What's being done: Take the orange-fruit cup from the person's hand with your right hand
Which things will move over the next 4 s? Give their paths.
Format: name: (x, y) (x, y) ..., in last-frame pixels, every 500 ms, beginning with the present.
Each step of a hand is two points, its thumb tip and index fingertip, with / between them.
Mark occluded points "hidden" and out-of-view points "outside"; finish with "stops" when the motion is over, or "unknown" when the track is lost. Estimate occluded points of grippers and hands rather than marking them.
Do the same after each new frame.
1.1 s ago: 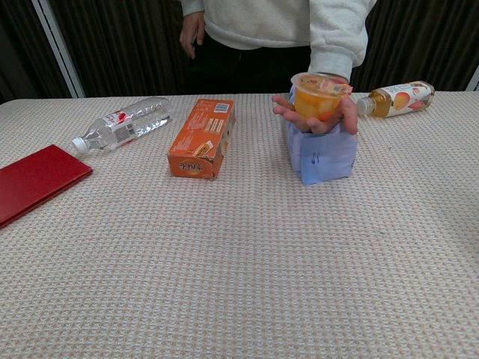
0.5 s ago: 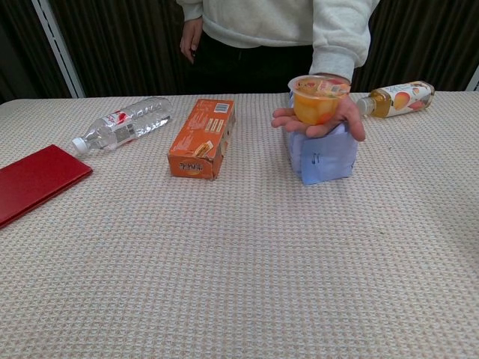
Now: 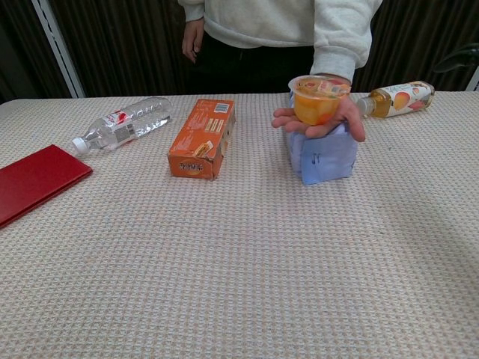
orange fruit cup: (318, 99) (318, 99) (318, 99) (318, 99) (320, 100) (307, 82) (370, 91) (430, 171) (435, 215)
five-fingered robot hand: (478, 126)/(433, 70) (370, 102)/(342, 51) (324, 100)/(305, 57) (317, 110)/(301, 70) (320, 119)/(305, 78) (309, 103)/(292, 59) (373, 115)/(346, 64) (437, 196)/(400, 145) (451, 228)/(411, 170)
human hand on the right: (361, 141)/(307, 135) (362, 140)/(308, 135) (362, 141)/(307, 136) (362, 141)/(305, 137) (365, 143)/(309, 141) (363, 144)/(306, 144) stops

